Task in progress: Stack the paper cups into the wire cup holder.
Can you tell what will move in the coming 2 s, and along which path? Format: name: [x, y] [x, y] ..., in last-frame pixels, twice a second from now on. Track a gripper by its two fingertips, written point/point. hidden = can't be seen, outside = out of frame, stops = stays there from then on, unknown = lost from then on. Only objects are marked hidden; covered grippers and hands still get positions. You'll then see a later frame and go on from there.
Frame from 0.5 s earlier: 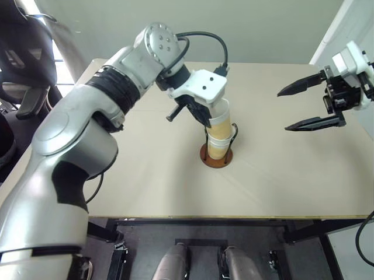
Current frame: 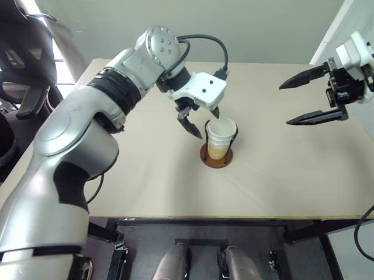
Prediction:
left gripper: [202, 139]/[219, 118] [219, 127]/[231, 99] [210, 103]/[211, 77] [198, 83]/[187, 60] [186, 68]/[165, 51]
right gripper: [286, 123]/[279, 89] [286, 129]/[279, 96] [283, 123]/[282, 94] [281, 112]/[287, 87] [279, 104]/[293, 83]

